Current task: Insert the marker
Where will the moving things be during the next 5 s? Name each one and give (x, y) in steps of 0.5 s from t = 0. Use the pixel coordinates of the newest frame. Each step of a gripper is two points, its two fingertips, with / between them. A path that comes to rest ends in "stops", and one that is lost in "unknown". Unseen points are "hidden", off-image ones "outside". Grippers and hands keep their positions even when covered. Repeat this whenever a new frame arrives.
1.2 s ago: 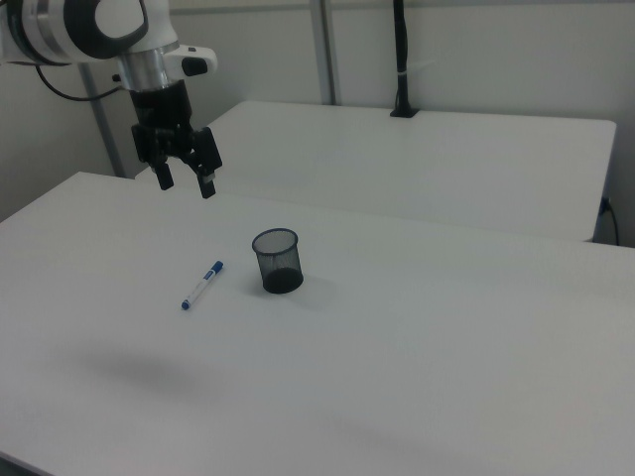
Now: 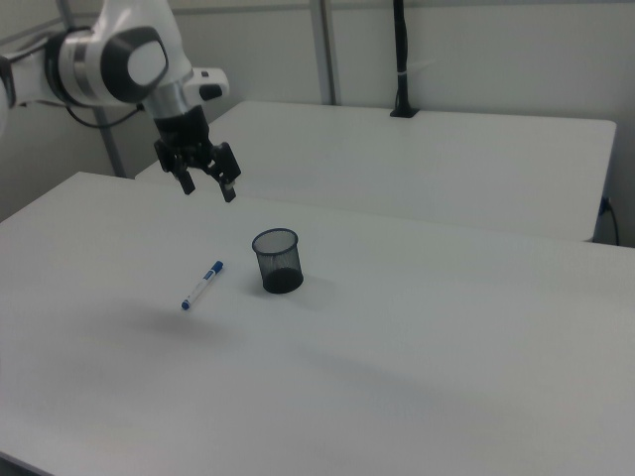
blue and white marker: (202, 286) (202, 286) (202, 286) (204, 280) (214, 251) (223, 222) (241, 204) (273, 204) (283, 210) (284, 218) (284, 228)
gripper: (231, 199)/(194, 192) (222, 234)/(187, 228) (228, 258)/(199, 251) (231, 275)/(207, 270) (225, 272)/(220, 271) (237, 225)/(231, 223) (265, 176)/(259, 175) (295, 181)/(289, 179) (300, 197)/(295, 195) (300, 200)/(294, 198) (301, 203)/(289, 198)

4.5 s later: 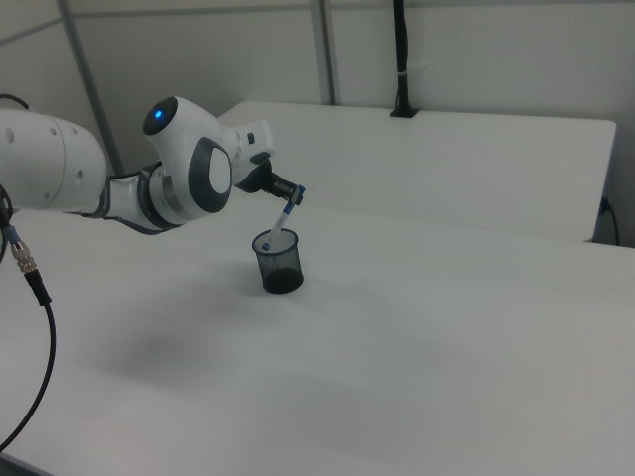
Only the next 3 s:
blue and white marker: (284, 218) (284, 228) (284, 239) (283, 245) (283, 251) stops
gripper: (300, 200)/(294, 198) (302, 203)/(288, 198) (299, 182)/(268, 171) (297, 193)/(266, 181) (268, 190)/(240, 181) (240, 190)/(214, 184) (216, 194)/(183, 190)

